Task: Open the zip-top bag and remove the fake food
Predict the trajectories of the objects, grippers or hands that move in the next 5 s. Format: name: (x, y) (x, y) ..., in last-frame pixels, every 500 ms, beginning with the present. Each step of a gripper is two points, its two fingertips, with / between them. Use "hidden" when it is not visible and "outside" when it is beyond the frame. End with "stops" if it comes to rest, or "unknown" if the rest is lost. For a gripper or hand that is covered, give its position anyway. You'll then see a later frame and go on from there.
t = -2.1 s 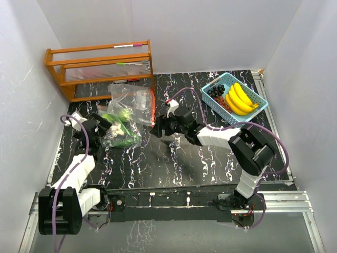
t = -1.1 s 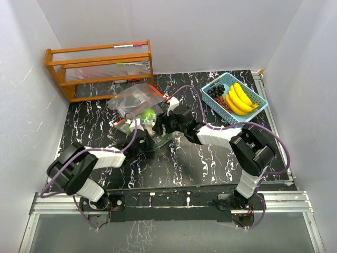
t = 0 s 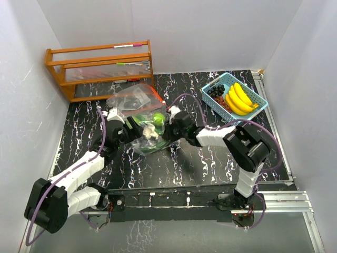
clear zip-top bag with fake food: (151, 132) (141, 143) (143, 142) (144, 142) (144, 141) (151, 140) (158, 139) (165, 137) (166, 139) (167, 138) (170, 141)
empty clear zip-top bag: (136, 99) (137, 100) (138, 100) (138, 100) (138, 100) (145, 98) (153, 96) (161, 94) (164, 104) stops
long green chili pepper: (156, 132) (148, 146) (149, 146) (149, 146) (148, 144) (156, 143) (164, 142) (172, 141) (171, 140) (168, 137) (170, 138)
bright green round fruit: (158, 119) (154, 140) (155, 139) (155, 139) (155, 139) (162, 140) (169, 142) (177, 144) (180, 149) (182, 147) (183, 152)
pale green round cabbage: (138, 121) (137, 127) (135, 127) (135, 128) (134, 128) (141, 127) (148, 125) (156, 124) (152, 130) (152, 134) (155, 139)
white fake mushroom: (150, 132) (140, 144) (141, 145) (141, 145) (141, 146) (148, 147) (156, 147) (164, 148) (168, 150) (168, 149) (169, 155)
dark green cucumber: (154, 147) (139, 162) (139, 162) (140, 162) (139, 162) (147, 160) (155, 159) (163, 157) (170, 161) (173, 159) (175, 161)
dark purple fake fruit: (141, 143) (130, 151) (130, 152) (131, 152) (131, 152) (139, 148) (148, 143) (157, 139) (158, 143) (158, 145) (161, 149)
robot's left gripper: (130, 132)/(141, 128) (124, 130)/(134, 124) (138, 136)/(141, 135) (139, 140)/(142, 138) (138, 140)/(141, 138) (136, 122)/(148, 117) (130, 105)/(141, 102) (146, 109)/(150, 110) (155, 113)/(157, 118) (156, 117)/(157, 117) (161, 120)/(161, 120)
robot's right gripper: (162, 137)/(164, 136) (152, 138)/(155, 137) (170, 124)/(177, 124) (162, 126)/(167, 126) (161, 127)/(162, 127) (168, 113)/(168, 113) (178, 119)/(179, 119) (175, 123)/(175, 122) (173, 124)/(173, 123) (173, 121)/(177, 115) (159, 121)/(164, 111)

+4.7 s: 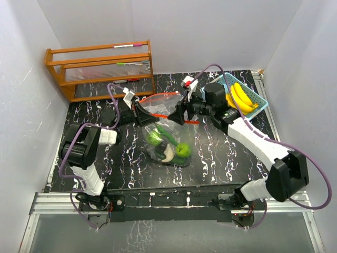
clear zip-top bag with fake food: (170, 140) (171, 141) (170, 140) (170, 138) (169, 134) (169, 133) (171, 133) (171, 133) (171, 133) (171, 132) (168, 131)
long green chili pepper: (170, 137) (171, 139) (171, 137) (172, 135) (172, 131) (172, 130) (172, 130) (172, 130) (171, 130) (171, 130) (169, 128)
bright green round fruit: (183, 150) (184, 153) (181, 154) (181, 152) (179, 148) (179, 147) (179, 147) (178, 147) (178, 147) (178, 147) (175, 145)
pale green round cabbage: (155, 138) (156, 140) (158, 135) (159, 132) (157, 128) (156, 126) (156, 126) (156, 126) (156, 126) (156, 126) (154, 125)
white fake mushroom: (168, 154) (169, 156) (168, 153) (168, 150) (167, 145) (167, 144) (167, 143) (167, 143) (167, 143) (167, 143) (164, 142)
dark green cucumber: (174, 160) (175, 162) (174, 162) (174, 159) (172, 153) (172, 152) (172, 152) (172, 152) (171, 152) (171, 151) (169, 150)
dark purple fake fruit: (161, 149) (162, 150) (163, 147) (163, 144) (160, 140) (160, 139) (160, 139) (160, 139) (160, 139) (160, 139) (157, 137)
robot's left gripper: (160, 118)/(160, 119) (161, 120)/(161, 120) (160, 117)/(160, 121) (156, 116)/(157, 119) (157, 116)/(157, 116) (157, 114)/(157, 115) (157, 114)/(157, 115) (157, 114)/(157, 115) (157, 115)/(157, 115) (157, 114)/(157, 114) (154, 112)/(154, 112)
robot's right gripper: (167, 117)/(174, 107) (158, 126)/(162, 117) (163, 123)/(163, 122) (163, 121)/(163, 120) (163, 121)/(164, 120) (157, 114)/(162, 107) (144, 112)/(148, 106) (145, 109)/(148, 104) (146, 104)/(147, 102) (146, 104)/(147, 102) (151, 107)/(152, 106)

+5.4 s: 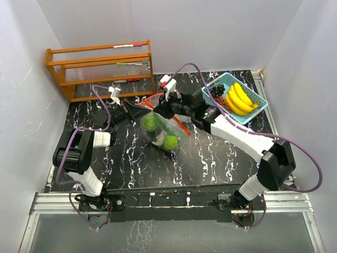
clear zip-top bag with fake food: (163, 128) (153, 115) (152, 116) (152, 117) (155, 118) (159, 120) (162, 121) (162, 121) (162, 121) (163, 120) (162, 117)
long green chili pepper: (165, 125) (155, 112) (154, 113) (154, 114) (156, 115) (160, 117) (164, 120) (164, 121) (164, 121) (165, 120) (164, 118)
bright green round fruit: (171, 142) (162, 128) (162, 128) (161, 129) (163, 130) (166, 131) (170, 132) stops
pale green round cabbage: (150, 122) (140, 110) (139, 112) (139, 113) (141, 114) (144, 116) (147, 119) (148, 119) (149, 119) (150, 117) (148, 113)
white fake mushroom: (160, 139) (151, 124) (150, 126) (150, 127) (152, 128) (155, 129) (158, 130) (159, 131) (160, 131) (160, 130) (158, 128)
dark green cucumber: (164, 147) (155, 131) (155, 132) (155, 134) (157, 135) (160, 136) (163, 137) stops
dark purple fake fruit: (153, 134) (143, 121) (142, 123) (142, 124) (144, 125) (147, 127) (150, 129) (151, 129) (152, 129) (152, 127) (150, 125)
robot's left gripper: (150, 109)/(150, 109) (139, 97)/(139, 97) (138, 96)/(138, 96) (140, 100)/(140, 100) (141, 101)/(141, 101) (144, 103)/(144, 103) (148, 104)/(148, 104) (149, 105)/(149, 105) (149, 105)/(149, 105) (144, 104)/(145, 104) (131, 106)/(136, 105)
robot's right gripper: (154, 109)/(155, 108) (169, 115)/(171, 113) (177, 121)/(178, 120) (170, 113)/(172, 111) (157, 110)/(158, 109) (157, 109)/(157, 108) (151, 107)/(154, 104) (149, 111)/(154, 106) (151, 109)/(153, 107) (153, 108)/(155, 106) (153, 105)/(155, 103)

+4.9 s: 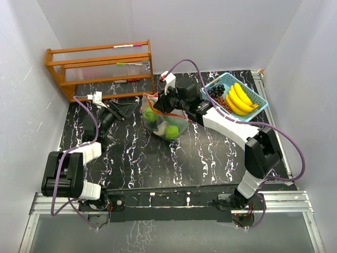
clear zip-top bag with fake food: (164, 118) (153, 115) (157, 122) (171, 128) (172, 129) (163, 134) (160, 137) stops
empty clear zip-top bag: (167, 106) (167, 108) (169, 107) (175, 102) (175, 102) (176, 102) stops
long green chili pepper: (165, 119) (156, 116) (161, 123) (171, 128) (172, 128) (167, 132) stops
bright green round fruit: (172, 132) (157, 131) (154, 139) (162, 143) (162, 143) (152, 147) (147, 148) stops
pale green round cabbage: (151, 114) (140, 110) (150, 113) (164, 120) (164, 121) (161, 125) (160, 128) stops
white fake mushroom: (161, 129) (147, 126) (147, 131) (153, 135) (154, 135) (147, 137) (146, 138) stops
dark green cucumber: (165, 135) (151, 135) (149, 142) (153, 146) (153, 146) (144, 148) (140, 149) stops
dark purple fake fruit: (153, 125) (140, 121) (144, 123) (153, 127) (154, 127) (150, 130) stops
robot's left gripper: (132, 104)/(136, 103) (124, 111)/(131, 110) (121, 113)/(129, 110) (141, 120)/(148, 119) (153, 119)/(161, 118) (157, 111)/(166, 110) (165, 118)/(177, 117) (177, 121)/(179, 121) stops
robot's right gripper: (154, 106)/(156, 104) (137, 100)/(139, 98) (166, 104)/(168, 105) (182, 111)/(193, 113) (183, 120)/(186, 120) (170, 125)/(170, 125) (170, 127)/(170, 127) (171, 129)/(172, 129) (176, 126)/(184, 123) (189, 121)/(190, 121) (176, 127)/(177, 128)

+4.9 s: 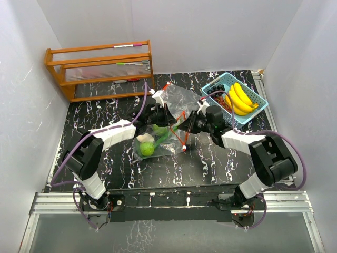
clear zip-top bag with fake food: (161, 137) (161, 137) (162, 138) (161, 138) (159, 139) (157, 141) (157, 141) (157, 141) (157, 141) stops
long green chili pepper: (167, 134) (167, 135) (167, 135) (167, 136) (180, 124) (203, 104) (217, 97) (221, 99) (225, 100) (228, 96) (229, 95)
bright green round fruit: (147, 149) (147, 149) (147, 149) (148, 150) (147, 152) (145, 153) (145, 153) (144, 153) (144, 153) (143, 154) (142, 154)
pale green round cabbage: (160, 128) (159, 128) (159, 129) (158, 129) (157, 131) (156, 132) stops
white fake mushroom: (145, 138) (145, 138) (145, 139) (145, 140) (144, 141) (142, 142) stops
dark green cucumber: (139, 150) (139, 150) (139, 151) (140, 152) (138, 153) (136, 154) (136, 154) (135, 154) stops
robot's left gripper: (177, 121)/(177, 121) (177, 121)/(177, 121) (177, 121)/(178, 121) (176, 123)/(176, 123) (171, 123)/(171, 123) (168, 123)/(168, 123) (168, 124)/(168, 124) (168, 124)/(169, 124) (168, 124)/(168, 124) (167, 127)/(167, 127) (167, 127)/(167, 127)
robot's right gripper: (178, 127)/(178, 127) (175, 130)/(177, 131) (170, 125)/(176, 127) (173, 125)/(175, 126) (187, 114)/(189, 114) (222, 90)/(224, 92) (251, 90)/(252, 92) (250, 96)/(251, 99) (249, 100)/(250, 102) (251, 99)/(251, 101) (253, 98)/(254, 100)

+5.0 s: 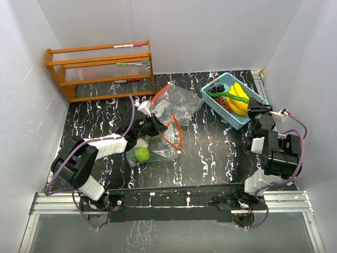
clear zip-top bag with fake food: (155, 142) (155, 142) (155, 142) (155, 142) (155, 142) (154, 142) (154, 142) (153, 140) (153, 137) (153, 136) (151, 131)
bright green round fruit: (142, 154) (142, 154) (142, 154) (142, 154) (142, 154) (142, 154) (141, 154) (142, 153) (143, 152) (143, 150) (142, 144)
pale green round cabbage: (154, 133) (154, 133) (154, 133) (154, 133) (154, 133) (153, 133) (152, 133) (151, 131) (150, 130) (149, 128) (146, 124)
white fake mushroom: (140, 143) (140, 143) (140, 143) (140, 143) (140, 143) (140, 143) (140, 143) (140, 142) (140, 141) (140, 140) (138, 135)
dark green cucumber: (133, 155) (133, 155) (133, 155) (133, 155) (133, 155) (133, 155) (133, 155) (133, 154) (133, 153) (134, 151) (133, 146)
robot's left gripper: (167, 127)/(167, 127) (167, 128)/(167, 128) (168, 127)/(168, 127) (168, 127)/(168, 127) (168, 126)/(168, 126) (172, 126)/(172, 126) (172, 125)/(172, 125) (170, 121)/(170, 120) (170, 118)/(170, 118) (170, 117)/(170, 116) (164, 109)/(164, 109)
robot's right gripper: (253, 98)/(253, 100) (244, 97)/(247, 102) (246, 94)/(252, 101) (194, 106)/(195, 106) (169, 131)/(170, 131) (161, 136)/(162, 136) (157, 136)/(161, 136) (153, 136)/(159, 132) (154, 131)/(154, 130) (151, 129)/(156, 126) (145, 122)/(153, 117)

